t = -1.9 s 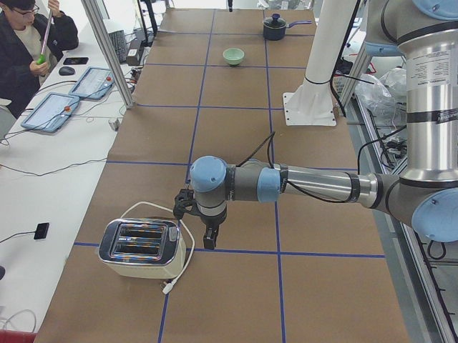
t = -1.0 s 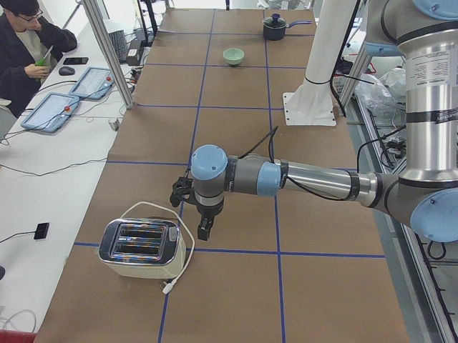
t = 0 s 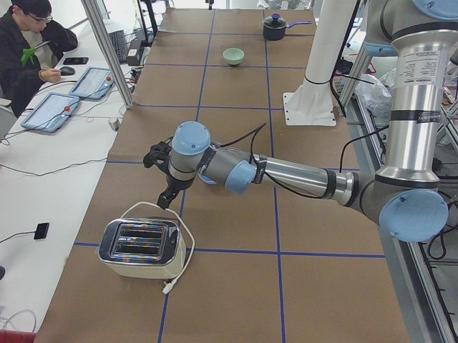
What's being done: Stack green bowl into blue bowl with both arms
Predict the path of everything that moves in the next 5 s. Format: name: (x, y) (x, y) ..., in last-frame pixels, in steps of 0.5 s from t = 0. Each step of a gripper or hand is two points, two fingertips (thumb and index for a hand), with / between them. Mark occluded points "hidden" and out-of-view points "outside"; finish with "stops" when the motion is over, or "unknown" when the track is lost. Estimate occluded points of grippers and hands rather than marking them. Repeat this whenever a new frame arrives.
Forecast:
blue bowl: (212, 174) (212, 174) (212, 174) (212, 174) (210, 164) (210, 135) (213, 115) (218, 109) (222, 103) stops
robot's left gripper: (164, 201)/(182, 183) (181, 184)/(194, 166) (195, 187)/(202, 171) (202, 188)/(206, 177) (205, 177)/(206, 176) (206, 142)/(206, 141) (217, 112)/(217, 111) (220, 109)/(221, 108) (221, 110)/(221, 109) (220, 111)/(223, 101) (212, 113)/(218, 100)
robot's right gripper: (209, 15)/(205, 9) (209, 30)/(205, 24) (209, 32)/(206, 25) (209, 32)/(206, 25) (209, 32)/(205, 25) (209, 32)/(205, 25) (209, 32)/(205, 25) (209, 32)/(205, 25) (209, 32)/(205, 25) (209, 32)/(205, 25) (215, 32)/(212, 26)

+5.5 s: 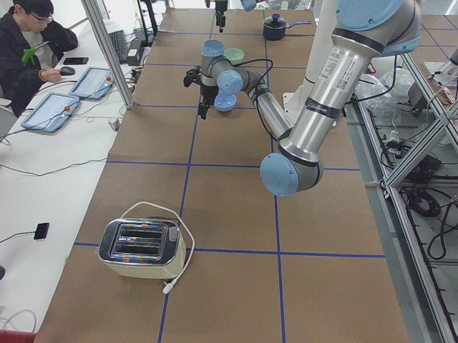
green bowl: (233, 56) (233, 56) (233, 56) (233, 56) (233, 56) (228, 57) (220, 58) (213, 62) (218, 77) (223, 93) (225, 98)
hand on the left: (56, 71)/(61, 72) (55, 69)/(60, 71) (56, 70)/(61, 71) (58, 72)/(64, 72) (60, 75)/(66, 72) (59, 73)/(65, 71) (57, 69)/(63, 68) (55, 66)/(60, 67) (49, 69)/(54, 71) (43, 72)/(49, 75) outside
robot's left gripper: (187, 137)/(198, 124) (162, 181)/(181, 166) (174, 224)/(192, 204) (196, 251)/(208, 224) (197, 251)/(209, 224) (197, 249)/(209, 223) stops
robot's right gripper: (228, 37)/(225, 31) (233, 44)/(230, 38) (234, 50)/(231, 43) (234, 52)/(231, 46) (233, 53)/(230, 49) (231, 51)/(231, 51) (223, 49)/(222, 49) (213, 58)/(213, 57) (221, 77)/(221, 77) (227, 90)/(227, 90) (227, 91)/(227, 91)

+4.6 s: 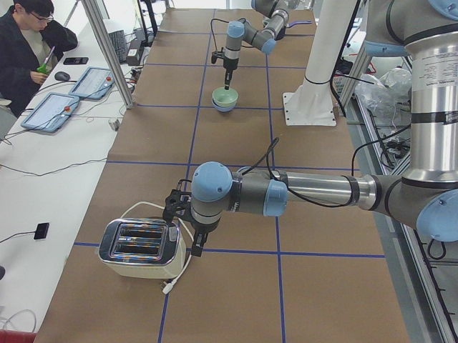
green-handled reacher stick: (57, 39) (56, 48) (56, 53) (56, 54) (56, 54) (56, 54) (56, 54) (56, 53) (56, 51) (57, 47) (57, 43)
robot's left gripper: (198, 250)/(206, 223) (198, 250)/(206, 223) (198, 250)/(206, 223) (199, 250)/(206, 223) (202, 245)/(206, 219) (204, 256)/(208, 230) (208, 261)/(211, 235) stops
robot's right gripper: (227, 91)/(227, 90) (227, 91)/(227, 91) (226, 92)/(227, 91) (215, 84)/(217, 78) (201, 55)/(203, 48) (202, 29)/(202, 23) (218, 13)/(218, 6) (234, 7)/outside stops

